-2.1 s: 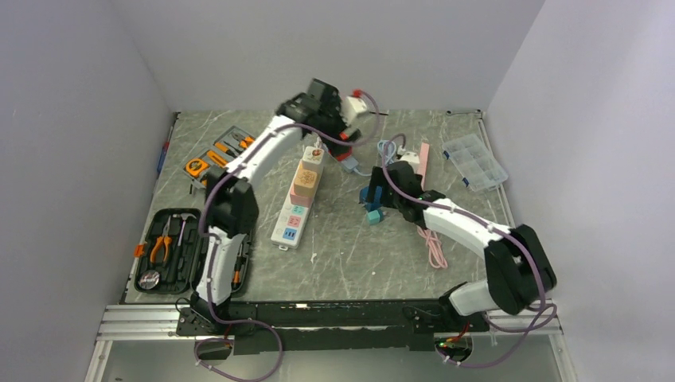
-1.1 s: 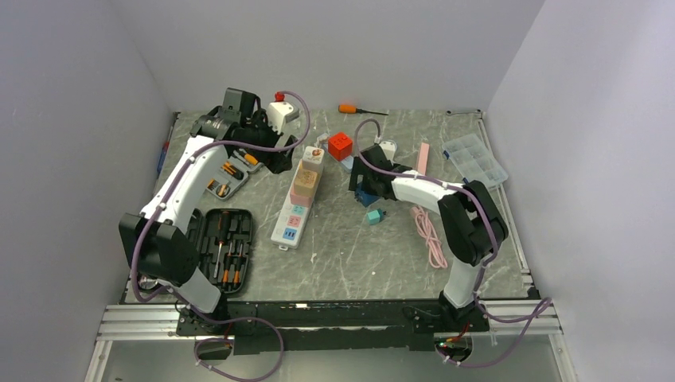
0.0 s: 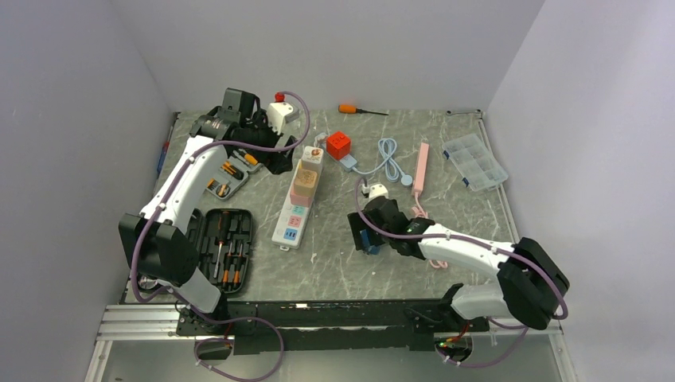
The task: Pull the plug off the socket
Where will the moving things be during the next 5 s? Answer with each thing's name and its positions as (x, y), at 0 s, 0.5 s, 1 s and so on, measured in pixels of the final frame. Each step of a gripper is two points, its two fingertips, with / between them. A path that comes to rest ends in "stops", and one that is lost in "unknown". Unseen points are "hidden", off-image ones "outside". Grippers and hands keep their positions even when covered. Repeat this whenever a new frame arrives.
blue cube socket: (368, 241) (368, 240) (368, 240) (368, 240) (368, 241) (368, 243) (367, 248) (358, 231) (349, 214) (342, 216) (337, 222)
dark green cube plug: hidden hidden (371, 219) (371, 219) hidden hidden hidden hidden (333, 195) (326, 204) (320, 213)
robot's left gripper: (273, 150)/(292, 168) (274, 154)/(293, 172) (267, 145)/(287, 164) (255, 132)/(278, 149) (256, 136)/(280, 151) (256, 138)/(279, 153) (259, 137)/(281, 154) (265, 137)/(283, 158) (284, 158)/(286, 196) (311, 194)/(300, 223) (322, 197)/(310, 223)
robot's right gripper: (355, 237)/(382, 228) (357, 232)/(386, 227) (378, 226)/(380, 227) (366, 227)/(390, 231) (354, 237)/(384, 241) (356, 234)/(379, 232) (354, 247)/(380, 239) (357, 244)/(375, 236) (343, 210)/(359, 202) (334, 226)/(344, 214) (330, 229)/(337, 216)

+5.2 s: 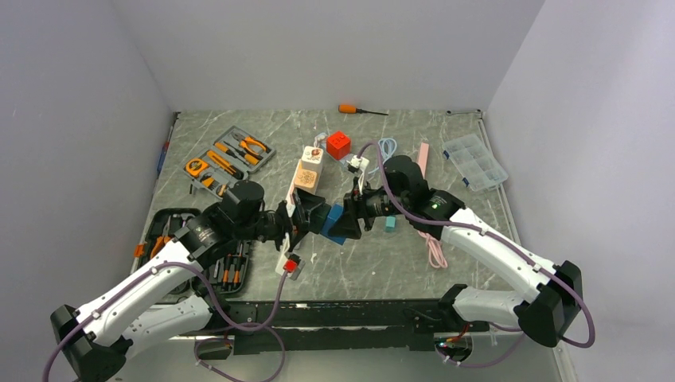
blue cube socket: (335, 224) (334, 224) (331, 225) (329, 229) (332, 233) (335, 234) (335, 231) (345, 248) (341, 244) (337, 239) (332, 229)
dark green cube plug: (317, 216) (316, 216) (314, 215) (312, 219) (315, 223) (318, 224) (319, 221) (324, 239) (321, 235) (318, 230) (314, 220)
robot's left gripper: (325, 201)/(312, 227) (325, 204)/(316, 221) (322, 203)/(313, 220) (318, 206)/(309, 223) (321, 209)/(312, 225) (326, 210)/(316, 225) (325, 204)/(316, 220) (305, 182)/(294, 209) (320, 210)/(305, 236) (319, 211)/(304, 236) (326, 202)/(314, 224)
robot's right gripper: (329, 231)/(336, 218) (327, 233)/(334, 220) (324, 233)/(331, 221) (319, 237)/(326, 225) (324, 242)/(330, 229) (329, 244)/(336, 230) (329, 239)/(337, 225) (340, 258)/(349, 246) (331, 249)/(340, 237) (330, 247)/(339, 235) (323, 237)/(332, 224)

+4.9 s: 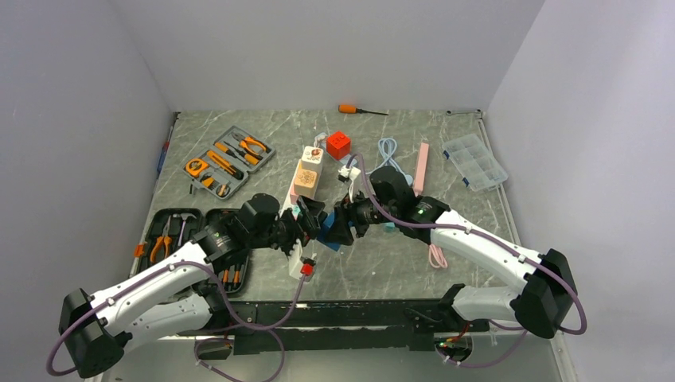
blue cube socket: (332, 230) (330, 224) (331, 226) (331, 226) (336, 227) (354, 245) (368, 239) (379, 223) (389, 222) (393, 220) hidden
dark green cube plug: (314, 221) (312, 215) (313, 216) (313, 216) (318, 215) (304, 199) (302, 203) (306, 215) (323, 226) (367, 231) hidden
small teal plug: (390, 225) (390, 225) (390, 225) (390, 225) (390, 225) hidden hidden hidden (417, 228) stops
robot's left gripper: (324, 206)/(310, 230) (322, 202)/(315, 218) (324, 203)/(316, 219) (323, 203)/(315, 219) (329, 201)/(321, 217) (308, 179)/(301, 195) (313, 195)/(304, 212) (317, 208)/(308, 225) (330, 222)/(320, 240) (375, 229)/(364, 246) (409, 244)/(397, 259)
robot's right gripper: (324, 238)/(333, 226) (322, 232)/(331, 220) (315, 237)/(325, 223) (315, 235)/(323, 223) (323, 236)/(332, 223) (342, 257)/(352, 246) (353, 243)/(370, 239) (366, 218)/(385, 219) (382, 216)/(407, 219) (395, 168)/(424, 178) (412, 164)/(441, 176)

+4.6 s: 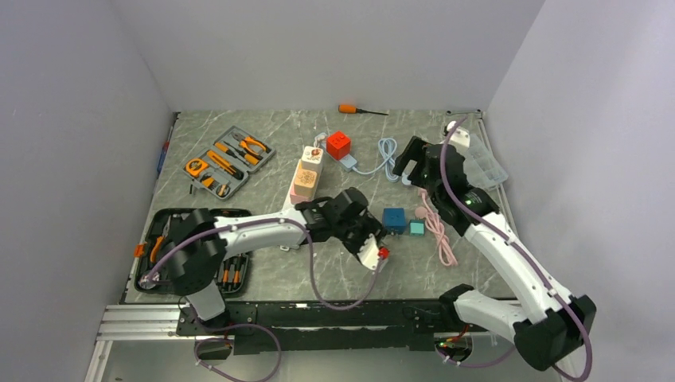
dark green cube plug: (374, 231) hidden hidden (406, 246) stops
red cube plug: (339, 145) (339, 145) (339, 145) (339, 145) (339, 145) (338, 147) (334, 148) (330, 149) (330, 151) (332, 154) (332, 157)
coiled light blue cable: (388, 161) (388, 161) (388, 161) (388, 161) (388, 161) (388, 162) (388, 164) (387, 167) (387, 175) (388, 186) (388, 194)
long white power strip: (298, 202) (298, 202) (298, 202) (298, 202) (298, 202) (298, 202) (289, 206) (280, 210) stops
tan cube adapter: (305, 180) (305, 180) (305, 180) hidden (305, 180) (304, 181) (295, 184) (286, 188) stops
pink cube adapter: (302, 194) (302, 194) (302, 194) hidden (302, 194) (301, 194) (292, 198) (283, 202) stops
yellow cube adapter: (310, 169) (310, 169) (310, 169) hidden (310, 169) (308, 169) (300, 173) (292, 177) stops
robot's left gripper: (382, 230)/(371, 246) (411, 246)/(398, 261) (416, 237)/(398, 261) (374, 178)/(368, 210) (329, 127)/(341, 154) (312, 122)/(326, 144) (304, 142)/(315, 160) (293, 158)/(305, 176) (290, 156)/(304, 175) stops
robot's right gripper: (398, 160)/(427, 171) (415, 164)/(443, 177) (419, 171)/(448, 184) (418, 170)/(446, 182) (409, 172)/(432, 182) (403, 173)/(426, 182) (391, 170)/(412, 177) (362, 145)/(379, 150) (360, 162)/(366, 164) (364, 179)/(367, 179) (361, 193)/(371, 195)

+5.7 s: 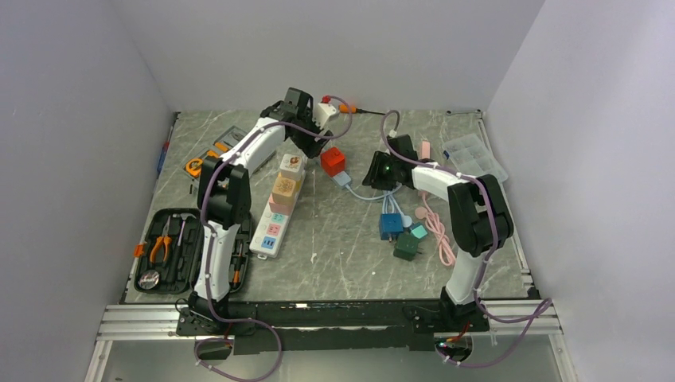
red cube plug: (332, 160) (332, 160) (332, 162) (333, 169) (335, 179) (335, 184) (334, 186) (332, 189) stops
light blue power strip: (331, 166) (331, 166) (331, 167) (332, 172) (332, 175) (331, 176) (331, 179) stops
coiled light blue cable: (387, 202) (387, 199) (387, 199) (385, 197) (382, 196) (379, 196) (378, 197) (374, 201) stops
long white power strip: (277, 211) (277, 211) (277, 212) (277, 219) (277, 225) (277, 230) (276, 231) stops
white cube adapter: (292, 165) (292, 165) (291, 165) (291, 174) (294, 187) (295, 192) (294, 194) (294, 195) (294, 197) (296, 199) (298, 202)
tan cube adapter: (284, 189) (284, 189) (283, 190) (282, 202) (283, 217) (282, 223) (282, 224) (282, 226) (282, 228) (282, 230) (283, 233)
pink cube adapter: (281, 203) (281, 203) (281, 203) (280, 211) hidden hidden hidden hidden hidden hidden (284, 228)
yellow cube adapter: (290, 178) (290, 178) (289, 179) (288, 186) (291, 194) (292, 198) (291, 199) (291, 201) (292, 202) hidden hidden
robot's left gripper: (305, 138)/(320, 155) (305, 151)/(314, 163) (310, 158)/(310, 159) (311, 163)/(311, 164) (315, 162)/(315, 163) (315, 170)/(315, 171) (316, 171)/(316, 172) (316, 172)/(316, 173) (315, 174)/(315, 176) stops
robot's right gripper: (364, 183)/(372, 186) (367, 173)/(373, 175) (365, 175)/(370, 177) (367, 160)/(372, 162) (346, 158)/(354, 160) (334, 165)/(341, 165) (328, 168)/(331, 167) stops

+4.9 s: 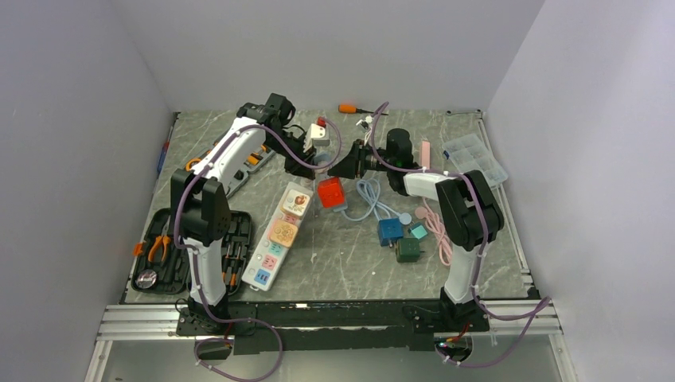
blue cube socket: (390, 231) (390, 231) (390, 231) (390, 232) (390, 232) (389, 235) (387, 238) (385, 242) (383, 246) (382, 252) (383, 253)
red cube plug: (330, 192) (332, 191) (328, 185) (336, 177) (345, 169) (346, 166) (345, 164) (344, 160) (353, 161) (346, 164) (342, 166)
light blue power strip: (330, 183) (331, 180) (330, 174) (342, 168) (354, 162) (354, 159) (352, 156) (349, 152) (350, 156) (342, 159) (336, 163)
coiled light blue cable: (372, 202) (376, 202) (377, 201) (380, 201) (384, 201) (382, 202) (378, 205) (371, 211) (366, 216) (357, 223) (356, 224)
white cube adapter: (297, 202) (298, 203) (297, 202) (308, 208) (319, 214) stops
tan cube adapter: (283, 233) (284, 234) (283, 233) (298, 236) (313, 239) stops
robot's left gripper: (317, 174)/(317, 179) (318, 175)/(318, 179) (316, 179)/(314, 182) (321, 190)/(320, 193) (303, 176)/(303, 179) (301, 151)/(304, 176) (328, 151)/(323, 185) (327, 141)/(323, 175) (318, 135)/(308, 159) (334, 129)/(329, 138) (334, 138)/(325, 151)
robot's right gripper: (327, 172)/(329, 170) (328, 170)/(331, 168) (328, 164)/(332, 162) (346, 150)/(351, 149) (355, 154)/(360, 154) (358, 153)/(363, 153) (352, 148)/(358, 148) (355, 140)/(358, 141) (352, 143)/(351, 144) (342, 145)/(340, 147) (334, 150)/(333, 152)

